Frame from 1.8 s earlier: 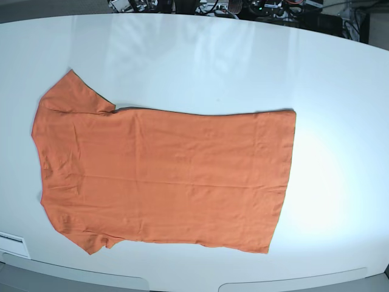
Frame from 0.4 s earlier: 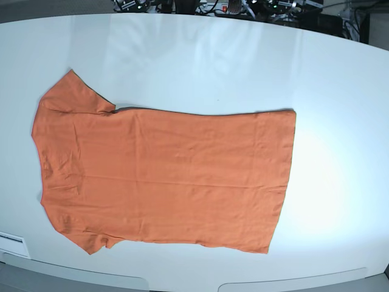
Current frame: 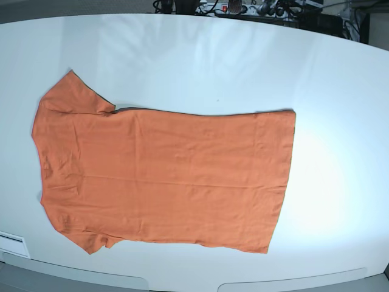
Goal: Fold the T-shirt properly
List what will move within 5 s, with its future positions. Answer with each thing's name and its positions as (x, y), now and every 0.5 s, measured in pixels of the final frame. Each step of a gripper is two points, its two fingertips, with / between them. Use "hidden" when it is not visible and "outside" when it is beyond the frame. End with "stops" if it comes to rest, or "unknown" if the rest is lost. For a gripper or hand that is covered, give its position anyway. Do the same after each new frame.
orange T-shirt: (157, 174) (157, 174) (157, 174) (157, 174) (157, 174) (157, 174) (157, 176) (157, 162) (156, 125) (155, 120) (153, 123)
robot's left gripper: outside (302, 9)/(301, 9) (314, 73)/(314, 73) (315, 101)/(315, 101) (280, 123)/(275, 101) (279, 125)/(277, 110) (277, 117)/(277, 116) (279, 112)/(279, 111) (286, 73)/(286, 72) (292, 78)/(292, 77) (274, 110)/(274, 109)
robot's right gripper: outside outside (91, 15)/(90, 15) (106, 74)/(105, 75) (109, 73)/(99, 81) (106, 74)/(93, 84) (96, 81)/(82, 90) (83, 82)/(82, 83) (66, 47)/(64, 48) (58, 43)/(57, 44) (72, 81)/(70, 82)

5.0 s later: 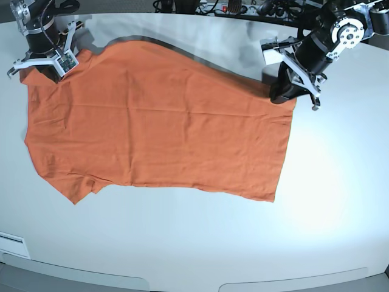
orange T-shirt: (153, 123) (153, 132) (154, 136) (154, 137) (154, 137) (154, 114) (147, 95) (142, 80) stops
robot's left gripper: (274, 110)/(274, 109) (276, 127)/(276, 126) (274, 138)/(274, 137) (276, 151)/(276, 151) (255, 130)/(254, 129) (257, 88)/(257, 87) (263, 66)/(263, 65) (266, 73)/(266, 73) (289, 115)/(289, 115) (309, 155)/(309, 155) (292, 150)/(279, 147)
robot's right gripper: (72, 81)/(70, 82) (59, 96)/(58, 97) (66, 109)/(64, 110) (57, 115)/(54, 116) (66, 94)/(65, 95) (63, 67)/(62, 67) (49, 41)/(48, 42) (47, 44)/(46, 44) (40, 64)/(37, 65) (41, 67)/(38, 68) (42, 67)/(38, 68)

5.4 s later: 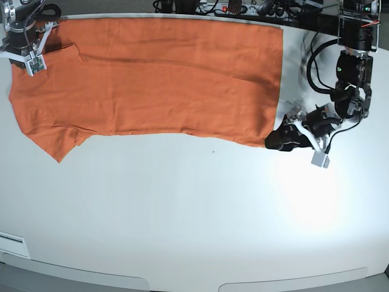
orange T-shirt: (142, 80) (142, 80) (142, 80) (145, 81) (148, 83) (151, 87) (154, 90) (155, 95) (154, 100) (153, 106) (155, 104)
robot's left gripper: (272, 145)/(261, 142) (255, 139)/(249, 137) (255, 140)/(254, 139) (261, 144)/(260, 144) (261, 144)/(260, 143) (262, 144)/(261, 143) (262, 145)/(261, 144) (270, 181)/(268, 181) (252, 168)/(251, 167) (268, 150)/(267, 149) (274, 131)/(273, 130)
robot's right gripper: (42, 68)/(39, 70) (42, 68)/(39, 70) (44, 75)/(41, 76) (51, 138)/(36, 142) (63, 164)/(53, 164) (73, 149)/(65, 148) (75, 149)/(73, 149) (68, 188)/(66, 188) (74, 176)/(73, 177) (64, 154)/(63, 155) (66, 143)/(64, 144)

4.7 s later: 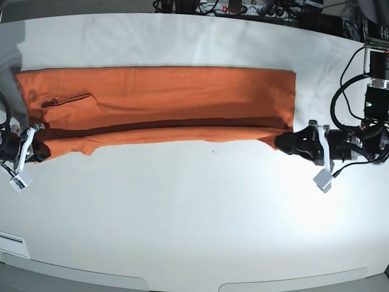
orange T-shirt: (154, 106) (156, 103) (157, 100) (158, 99) (158, 99) (158, 99) (159, 100) (157, 107) (154, 126) (157, 128) (158, 127)
robot's left gripper: (275, 149)/(275, 148) (275, 116)/(274, 115) (279, 109)/(279, 108) (281, 99)/(275, 84) (278, 92)/(278, 92) (275, 98)/(275, 98) (264, 89)/(264, 88) (255, 103)/(255, 103) (253, 141)/(253, 141) (261, 136)/(261, 135) (303, 171)/(292, 166)
robot's right gripper: (61, 152)/(60, 153) (65, 140)/(64, 141) (66, 123)/(64, 124) (69, 137)/(62, 142) (57, 140)/(56, 141) (73, 123)/(72, 123) (76, 118)/(76, 118) (73, 119)/(72, 119) (64, 136)/(63, 136) (65, 143)/(64, 143) (65, 143)/(64, 144)

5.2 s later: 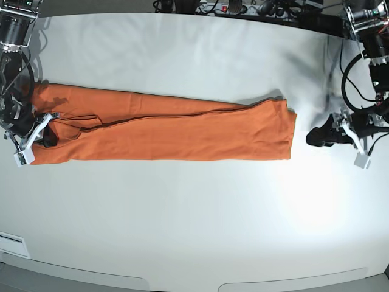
orange T-shirt: (158, 127) (158, 127) (158, 127) (157, 127) (156, 128) (155, 128) (150, 132) (128, 130) (125, 131) (122, 130) (120, 128)
robot's left gripper: (314, 147)/(303, 146) (277, 140)/(267, 141) (265, 140)/(255, 141) (249, 141)/(248, 141) (249, 146)/(248, 146) (253, 147)/(252, 147) (233, 161)/(232, 161) (183, 164)/(182, 163) (163, 162)/(162, 161) (154, 165)/(142, 158) (155, 151)/(154, 151)
robot's right gripper: (65, 142)/(64, 142) (65, 142)/(64, 142) (65, 141)/(64, 141) (66, 137)/(65, 137) (69, 125)/(68, 125) (69, 124)/(68, 124) (71, 121)/(71, 122) (76, 122)/(76, 122) stops

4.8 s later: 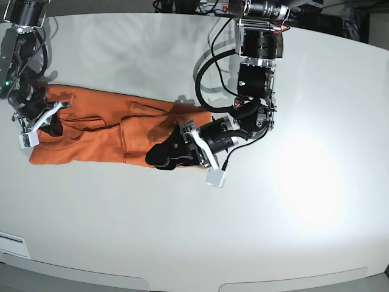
orange T-shirt: (120, 129) (120, 128) (118, 127) (118, 127) (118, 127) (98, 126) (94, 131) (115, 131) (129, 134) (140, 133) (144, 133)
robot's left gripper: (151, 165)/(144, 160) (157, 139)/(157, 139) (159, 137)/(158, 137) (158, 137)/(157, 137) (157, 138)/(156, 138) (146, 151)/(138, 143) (200, 152)/(192, 145) (227, 153)/(219, 149) (224, 134)/(216, 130) (225, 135)/(217, 130) (221, 134)/(221, 134)
robot's right gripper: (77, 121)/(76, 122) (78, 126)/(77, 126) (46, 128)/(33, 125) (63, 118)/(56, 114) (76, 125)/(75, 125) (50, 132)/(48, 132) (61, 152)/(58, 153) (117, 141)/(114, 142) (144, 144)/(141, 146) (176, 134)/(155, 154) (136, 145)/(136, 146)

